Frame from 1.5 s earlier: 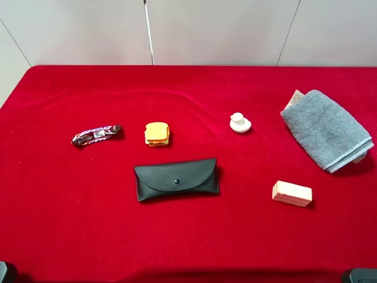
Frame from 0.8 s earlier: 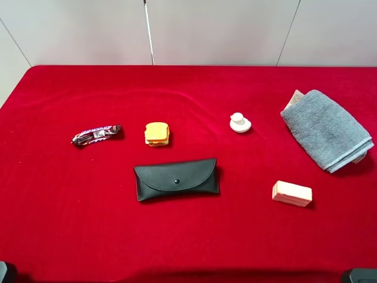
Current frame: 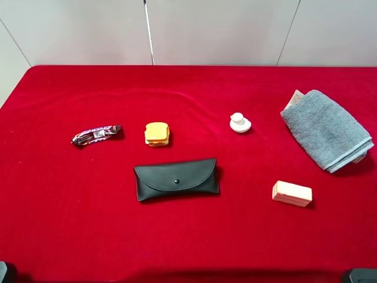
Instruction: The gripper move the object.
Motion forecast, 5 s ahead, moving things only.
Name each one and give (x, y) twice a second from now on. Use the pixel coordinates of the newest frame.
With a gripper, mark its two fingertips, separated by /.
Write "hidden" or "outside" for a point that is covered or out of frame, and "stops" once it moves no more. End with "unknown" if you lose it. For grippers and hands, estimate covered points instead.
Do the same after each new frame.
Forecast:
black robot gripper: outside outside outside outside outside outside (28, 146)/(31, 139) (64, 135)/(68, 127) (104, 122)/(109, 115) (148, 130)/(154, 123) (173, 160)/(174, 142)

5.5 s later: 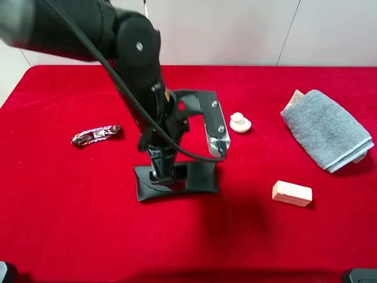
black leather glasses case: (177, 179) (177, 179) (177, 179) (177, 179) (178, 179) (178, 176) (180, 173) (184, 166) (182, 136) (180, 102) (176, 69)
black robot gripper: (178, 190)/(176, 156) (176, 203)/(173, 162) (176, 203)/(173, 163) (176, 201)/(173, 165) (175, 194)/(174, 167) (176, 192)/(174, 166) (178, 189)/(177, 163) (184, 182)/(182, 156) (182, 152)/(180, 126) (179, 119)/(176, 92) (175, 88)/(173, 60)

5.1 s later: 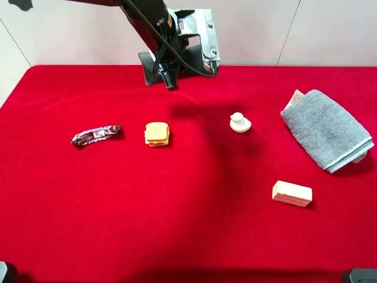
black leather glasses case: (175, 64) (185, 61) (190, 68) (188, 73) (187, 79) (186, 81) (186, 81) (189, 85) (191, 88) stops
black robot gripper: (174, 83)/(173, 55) (179, 80)/(178, 52) (183, 86)/(183, 59) (182, 91)/(182, 64) (180, 96)/(180, 70) (180, 98)/(180, 72) (180, 98)/(180, 72) (181, 99)/(180, 70) (182, 101)/(181, 67) (184, 102)/(183, 65) (183, 100)/(181, 62)

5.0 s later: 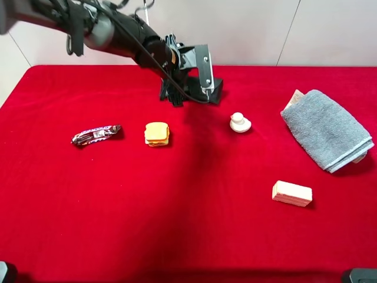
black robot gripper: (183, 100)/(181, 62) (178, 91)/(175, 57) (168, 81)/(166, 59) (157, 72)/(158, 60) (138, 75)/(142, 69) (100, 105)/(105, 98) (63, 135)/(69, 128) (35, 170)/(42, 162) (20, 197)/(26, 188) (6, 214)/(12, 205) outside

